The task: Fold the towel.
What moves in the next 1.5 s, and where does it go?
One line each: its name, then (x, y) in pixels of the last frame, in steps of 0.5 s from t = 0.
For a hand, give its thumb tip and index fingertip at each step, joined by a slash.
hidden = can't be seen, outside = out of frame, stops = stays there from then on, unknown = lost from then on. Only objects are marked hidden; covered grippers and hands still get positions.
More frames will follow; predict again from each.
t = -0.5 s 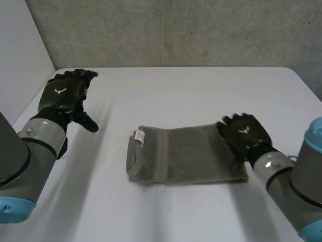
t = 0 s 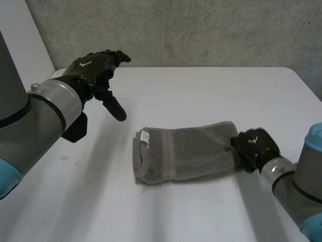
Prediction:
gray towel: (187, 153) (164, 155) stops
left robot hand: (123, 118)/(129, 59) (117, 110)/(121, 52) (126, 129)/(130, 79) (138, 142)/(142, 94)
right robot hand: (243, 165)/(233, 141) (149, 171)/(135, 152) (195, 151)/(179, 104) (198, 139)/(183, 94)

